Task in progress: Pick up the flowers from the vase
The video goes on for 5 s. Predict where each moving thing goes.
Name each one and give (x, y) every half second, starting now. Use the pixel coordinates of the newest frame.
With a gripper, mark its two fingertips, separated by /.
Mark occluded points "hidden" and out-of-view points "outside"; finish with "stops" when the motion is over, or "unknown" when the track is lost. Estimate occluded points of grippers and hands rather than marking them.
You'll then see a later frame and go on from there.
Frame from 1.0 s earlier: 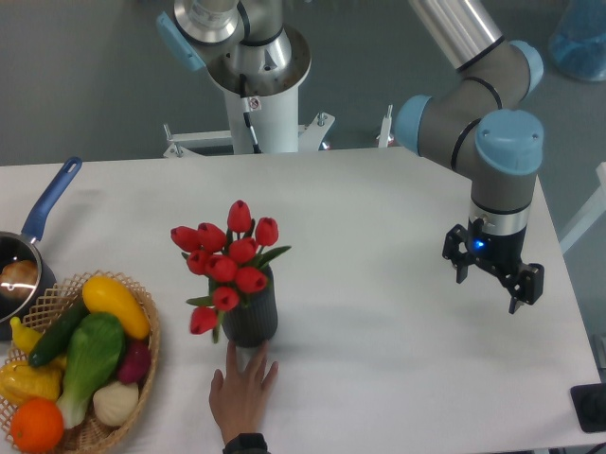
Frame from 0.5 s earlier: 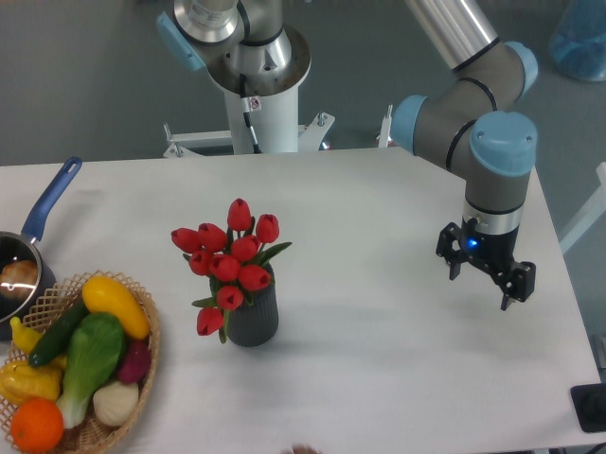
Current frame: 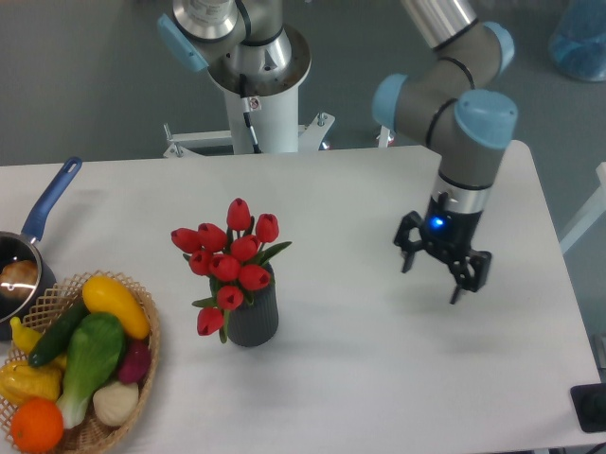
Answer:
red tulip bouquet: (231, 269) (230, 268) (229, 268) (227, 269) (227, 276) (236, 271) (238, 240) (271, 194) (379, 202) (469, 220) (454, 282)
dark grey ribbed vase: (249, 305) (249, 305) (249, 305) (249, 304) (250, 304) (261, 308) stops
gripper: (453, 296)/(407, 268) (366, 290)/(320, 258) (294, 288)/(252, 248) (280, 291)/(237, 248) (249, 294)/(242, 286) (253, 274)/(253, 274) (248, 247)/(248, 247) (287, 205)/(287, 205) (401, 164)/(401, 164) (483, 223)/(483, 223) (467, 273)/(467, 273)

